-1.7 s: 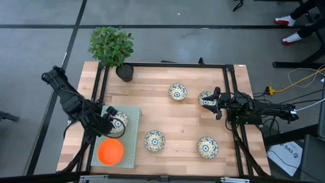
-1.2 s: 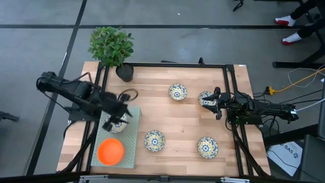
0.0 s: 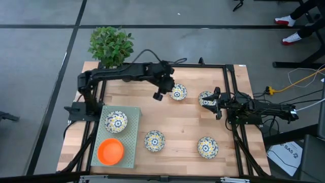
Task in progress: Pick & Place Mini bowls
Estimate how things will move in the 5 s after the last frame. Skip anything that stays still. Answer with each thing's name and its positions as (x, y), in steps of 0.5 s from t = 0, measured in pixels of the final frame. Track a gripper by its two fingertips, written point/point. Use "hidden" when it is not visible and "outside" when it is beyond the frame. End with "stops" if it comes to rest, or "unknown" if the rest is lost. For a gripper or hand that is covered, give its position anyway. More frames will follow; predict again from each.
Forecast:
patterned mini bowl: (178, 92) (178, 92) (178, 92) (178, 92) (178, 92) (176, 91) (175, 89) (175, 86) (175, 82) (168, 81) (161, 80)
robot's left gripper: (174, 87)/(172, 92) (174, 96)/(172, 100) (174, 97)/(171, 100) (172, 97)/(170, 100) (172, 96)/(170, 99) (172, 97)/(171, 98) (170, 99)/(170, 99) (171, 95)/(171, 95) (171, 91)/(171, 91) (166, 85)/(166, 85) (157, 84)/(156, 84)

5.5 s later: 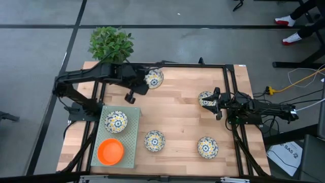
patterned mini bowl: (153, 78) (140, 87) (130, 90) (124, 93) (121, 96) (120, 105) (115, 114) (112, 117) stops
robot's left gripper: (148, 88)/(148, 89) (134, 96)/(134, 96) (126, 101)/(126, 101) (120, 103)/(120, 103) (118, 106)/(118, 106) (115, 115)/(115, 115) (108, 122)/(108, 123) (104, 125)/(104, 125) (102, 127)/(102, 127) (102, 127)/(102, 127) (105, 126)/(104, 126)

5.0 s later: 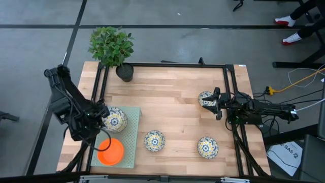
robot's left gripper: (105, 126)/(104, 126) (106, 125)/(106, 125) (107, 125)/(107, 125) (109, 126)/(109, 126) (111, 127)/(110, 127) (112, 125)/(109, 128) (111, 127)/(108, 129) (109, 129)/(109, 129) (109, 129)/(108, 130) (110, 126)/(107, 130) (112, 114)/(110, 119)

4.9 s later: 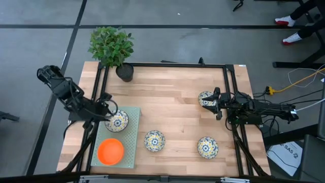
robot's left gripper: (113, 116)/(110, 121) (112, 102)/(110, 107) (119, 87)/(120, 92) (123, 72)/(126, 76) (123, 74)/(126, 77) (119, 74)/(122, 76) (122, 77)/(124, 80) (127, 85)/(129, 87) stops

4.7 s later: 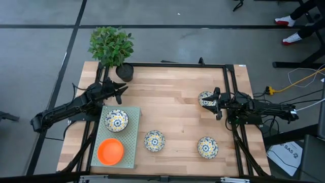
patterned mini bowl with yellow outside: (207, 100) (207, 100) (207, 100) (207, 100) (207, 100) (207, 100) (207, 100) (207, 100) (204, 100) (195, 100) (181, 104)
robot's right gripper: (202, 106)/(202, 100) (203, 105)/(203, 100) (199, 98)/(201, 92) (193, 91)/(197, 86) (194, 98)/(198, 93) (197, 102)/(201, 97) (197, 105)/(203, 101) (200, 106)/(203, 104) (197, 106)/(197, 106) (189, 107)/(189, 106) (182, 114)/(182, 114)

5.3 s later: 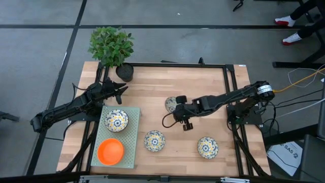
patterned mini bowl with yellow outside: (174, 105) (162, 104) (155, 107) (151, 109) (151, 111) (150, 113) (147, 114) (145, 116) (145, 122) (146, 128) (146, 131)
robot's left gripper: (127, 84)/(129, 87) (127, 84)/(129, 87) (127, 84)/(129, 87) (127, 84)/(129, 87) (127, 84)/(129, 87) (128, 86)/(129, 88) (128, 87)/(128, 89) (123, 93)/(120, 97) (136, 103)/(130, 108) (142, 116)/(136, 120) (139, 127)/(135, 129)
robot's right gripper: (176, 115)/(176, 114) (166, 112)/(166, 111) (158, 115)/(158, 114) (158, 118)/(158, 117) (155, 116)/(155, 116) (155, 122)/(155, 121) (151, 123)/(151, 122) (150, 125)/(150, 124) (152, 129)/(151, 128) (153, 132)/(153, 132) (155, 134)/(154, 134)

